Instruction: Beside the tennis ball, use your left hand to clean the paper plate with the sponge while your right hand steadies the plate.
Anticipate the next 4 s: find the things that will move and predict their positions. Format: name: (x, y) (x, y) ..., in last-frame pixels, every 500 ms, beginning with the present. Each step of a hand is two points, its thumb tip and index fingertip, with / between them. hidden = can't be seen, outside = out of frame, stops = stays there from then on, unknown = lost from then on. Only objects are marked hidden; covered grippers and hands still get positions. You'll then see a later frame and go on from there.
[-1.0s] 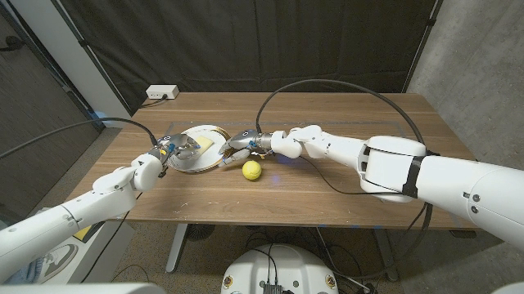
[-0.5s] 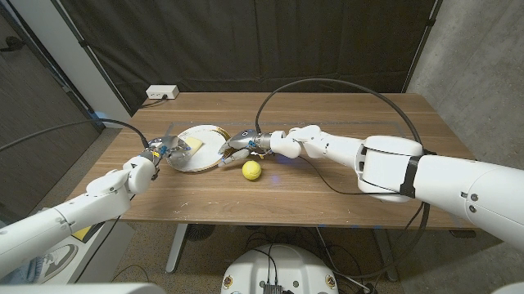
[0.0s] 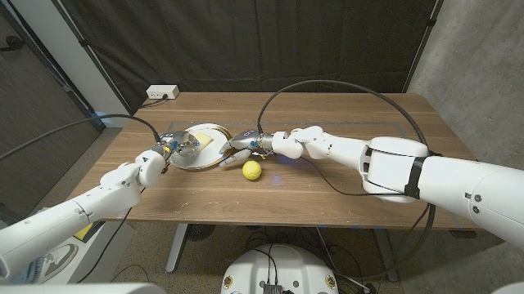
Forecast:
yellow sponge: (198, 143) (215, 138) (205, 142) (199, 144) (199, 144) (200, 143) (201, 145) stops
left robot hand: (192, 151)/(199, 144) (209, 146)/(215, 140) (199, 150)/(206, 143) (192, 152)/(200, 145) stops

